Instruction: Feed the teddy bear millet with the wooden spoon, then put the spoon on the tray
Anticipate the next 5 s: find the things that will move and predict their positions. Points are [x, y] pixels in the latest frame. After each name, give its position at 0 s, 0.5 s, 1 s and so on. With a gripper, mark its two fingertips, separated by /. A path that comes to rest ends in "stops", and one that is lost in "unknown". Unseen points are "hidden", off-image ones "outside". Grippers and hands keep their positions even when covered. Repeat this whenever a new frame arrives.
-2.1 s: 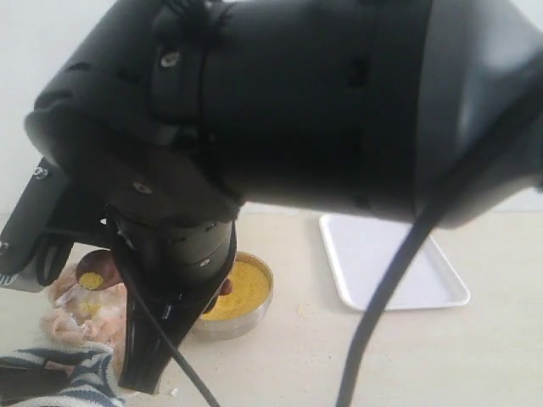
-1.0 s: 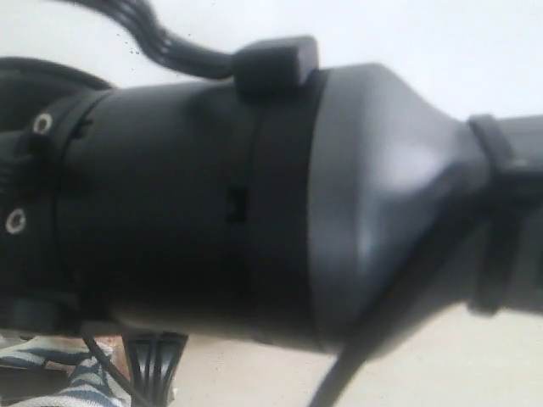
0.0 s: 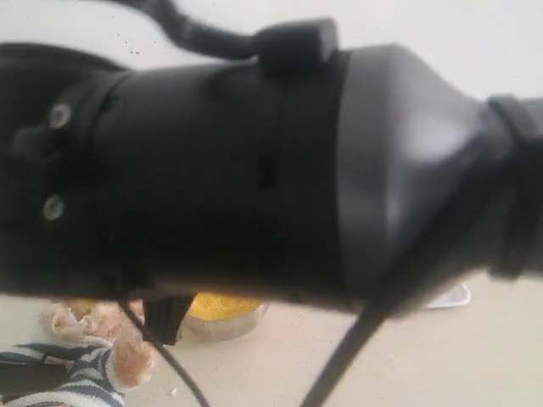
dark wooden spoon: hidden hidden [268, 287] [279, 321] [238, 213] [238, 252] [248, 270] [249, 286] [243, 298] [241, 300] [235, 307]
teddy bear in striped sweater: [75, 354] [76, 350] [78, 345] [68, 322] [71, 334] [68, 327] [66, 324] [65, 319] [64, 314] stops
robot's left gripper: [66, 405]/[74, 375] [66, 403]/[74, 374] [66, 396]/[74, 368] [60, 363]/[67, 335] [65, 379]/[71, 350] [64, 367]/[70, 338] [60, 374]/[68, 346] [58, 348]/[65, 321] stops
robot's right gripper: [206, 230]/[209, 209] [274, 264]/[283, 248] [283, 275]/[293, 262] [303, 344]/[313, 330] [264, 232]/[272, 219] [267, 263]/[272, 248] [282, 280]/[287, 266] [272, 293]/[278, 279] [263, 316]/[270, 302] [260, 319]/[267, 305] [253, 326]/[262, 313]

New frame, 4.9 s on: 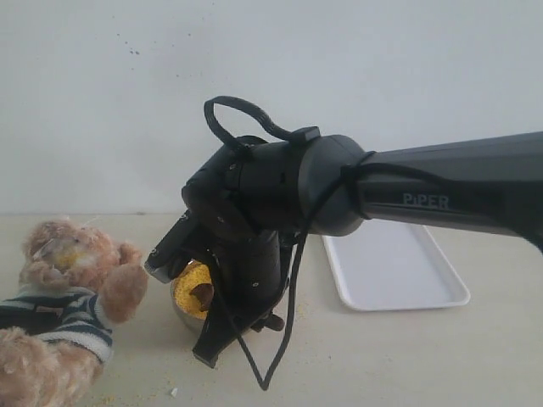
dark wooden spoon: [234, 308] [238, 304] [249, 272] [260, 282] [259, 259] [228, 258] [189, 262] [150, 265] hidden hidden hidden
teddy bear in striped sweater: [64, 314] [64, 314] [64, 314] [64, 314] [72, 334] stops
robot's left gripper: [58, 348]/[65, 321] [58, 348]/[65, 321] [58, 348]/[65, 321] [59, 347]/[66, 320] [67, 382]/[73, 352] [66, 380]/[73, 349] [66, 378]/[72, 347] stops
robot's right gripper: [254, 327]/[262, 313] [257, 321]/[266, 308] [266, 292]/[276, 281] [279, 297]/[289, 288] [276, 268]/[288, 259] [258, 281]/[271, 273] [190, 284]/[205, 275] [177, 280]/[188, 265] [170, 307]/[179, 289] [168, 294]/[175, 275] [171, 289]/[177, 271]

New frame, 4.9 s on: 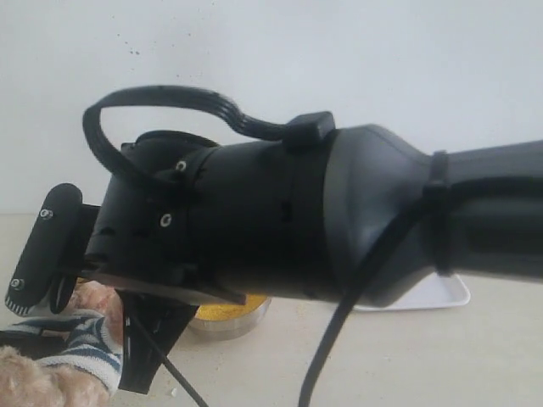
dark wooden spoon: hidden hidden hidden hidden hidden hidden [216, 205] [316, 208] [399, 211] [451, 241] [468, 255]
robot's right gripper: [170, 293]/[176, 274] [173, 286]/[179, 267] [167, 293]/[171, 274] [166, 288]/[172, 269] [169, 265]/[173, 245] [165, 257]/[171, 237] [254, 233]/[266, 219] [341, 241]/[352, 228] [414, 224]/[428, 220] [459, 277]/[475, 275] [515, 286]/[533, 282]

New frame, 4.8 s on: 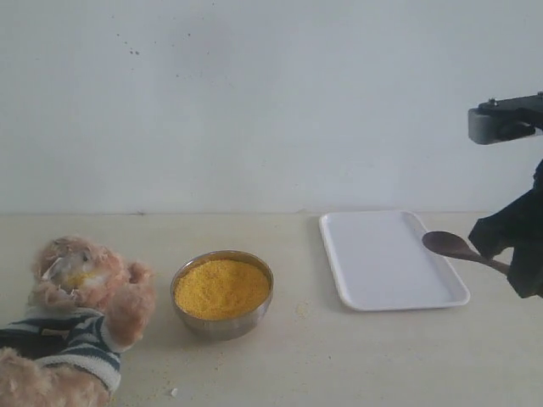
dark wooden spoon: [484, 260] [445, 248] [407, 236] [382, 233] [376, 244] [371, 255] stops
robot's right gripper: [516, 288]/[534, 284] [458, 215]/[474, 211] [418, 267]/[431, 263] [374, 255]/[385, 252] [378, 263]/[388, 261] [376, 276]/[386, 274] [372, 281]/[393, 277] [399, 167]/[402, 166] [520, 96]/[520, 96] outside outside

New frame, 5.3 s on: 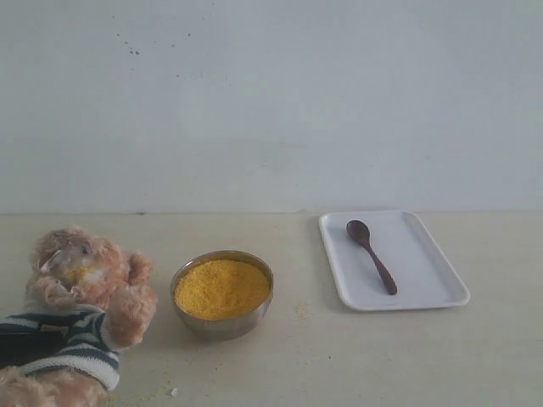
teddy bear in striped sweater: [70, 325] [70, 324] [70, 324] [70, 324] [70, 324] [65, 309] [97, 341] [111, 347] [104, 346] [97, 340] [94, 337]
robot's left gripper: [63, 366]/[71, 341] [63, 366]/[71, 340] [63, 365]/[70, 339] [63, 365]/[71, 340] [63, 365]/[71, 340] [54, 326]/[63, 305] [91, 384]/[98, 361] [110, 377]/[116, 355] [107, 389]/[119, 333] [58, 294]/[69, 241] [40, 184]/[41, 180]

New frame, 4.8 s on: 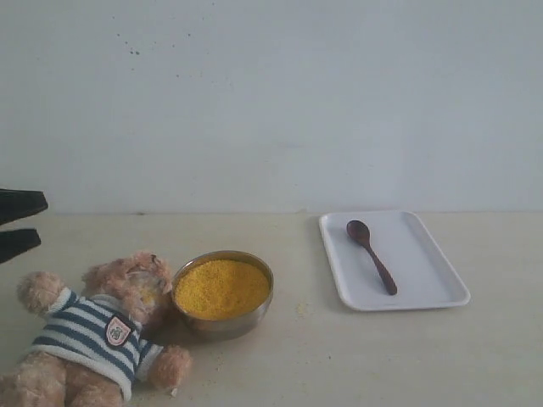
robot's left gripper: [47, 240]/[56, 202] outside outside stops

